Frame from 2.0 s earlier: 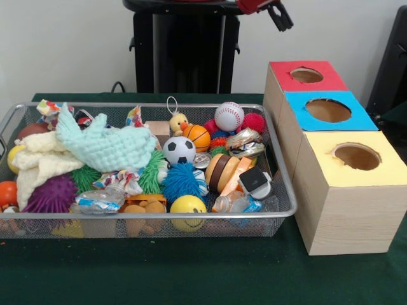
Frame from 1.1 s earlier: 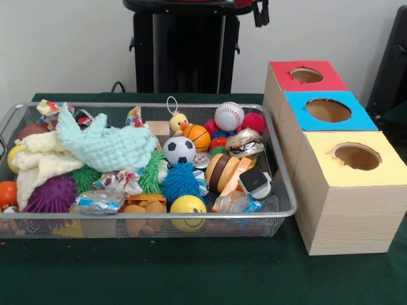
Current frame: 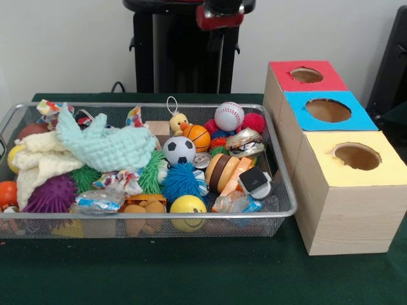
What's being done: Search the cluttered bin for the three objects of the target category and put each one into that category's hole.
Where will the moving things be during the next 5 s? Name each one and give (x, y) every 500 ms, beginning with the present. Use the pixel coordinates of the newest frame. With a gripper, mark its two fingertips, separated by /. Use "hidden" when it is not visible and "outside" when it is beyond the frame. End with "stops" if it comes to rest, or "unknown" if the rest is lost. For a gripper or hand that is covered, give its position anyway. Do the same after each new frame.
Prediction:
gripper: (213, 51)/(213, 51) (212, 74)/(212, 74) (204, 100)/(204, 100) (202, 103)/(202, 103) (202, 104)/(202, 104) (194, 113)/(194, 113) (177, 130)/(177, 130) (174, 133)/(174, 133) stops

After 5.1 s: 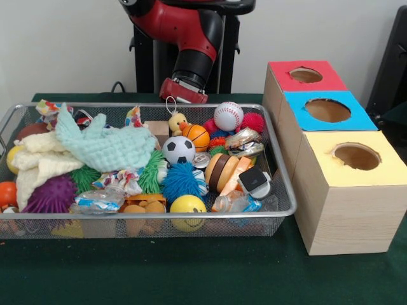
gripper: (172, 135)/(172, 135) (173, 134)/(173, 134) (176, 132)/(176, 132) (177, 131)/(177, 131) (182, 121)/(182, 121) (207, 80)/(207, 80) (215, 55)/(215, 55) (220, 37)/(220, 37) (225, 19)/(225, 19) (235, 24)/(235, 24) (247, 45)/(247, 45)

